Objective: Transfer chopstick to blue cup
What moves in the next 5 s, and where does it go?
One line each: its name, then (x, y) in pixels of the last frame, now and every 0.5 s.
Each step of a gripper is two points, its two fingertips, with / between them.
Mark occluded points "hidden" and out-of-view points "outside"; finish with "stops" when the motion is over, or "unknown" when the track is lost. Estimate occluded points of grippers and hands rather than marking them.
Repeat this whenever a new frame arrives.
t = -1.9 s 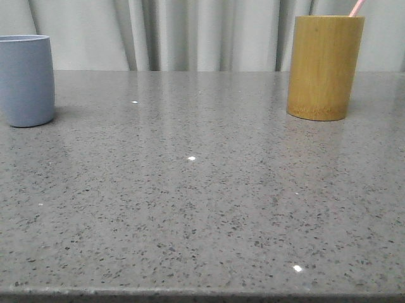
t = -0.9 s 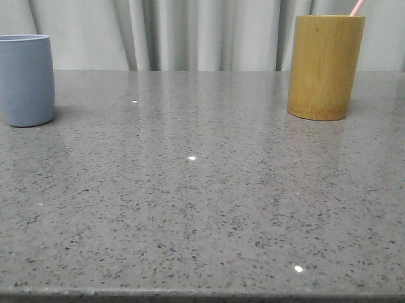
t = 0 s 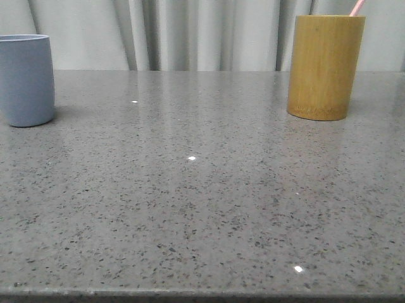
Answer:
blue cup: (25, 80) (25, 80) (25, 80) (25, 80) (25, 80) (39, 67) (64, 46) (96, 42) (139, 65) (165, 78) (166, 79)
left gripper: outside outside outside outside (0, 30)/(13, 33) (9, 24)/(23, 25) (25, 13)/(40, 10) (54, 16)/(69, 11) (103, 39)/(118, 36) (132, 53)/(148, 51) outside

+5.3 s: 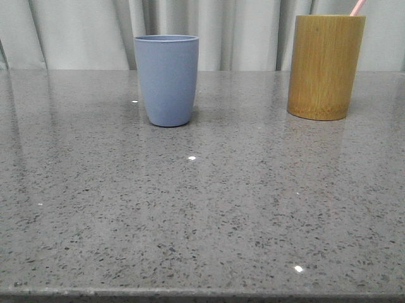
pink chopstick: (356, 11) (356, 11) (356, 11) (356, 11) (356, 11) (356, 11) (356, 11) (356, 11) (356, 11) (354, 9) (286, 10)

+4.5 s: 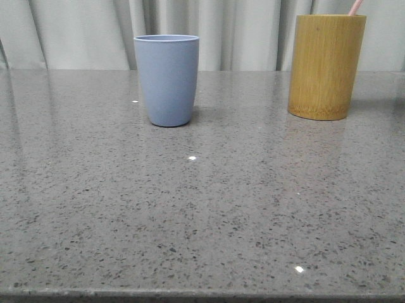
pink chopstick: (354, 9) (286, 10) (218, 11) (177, 15) (189, 21) (197, 23) stops

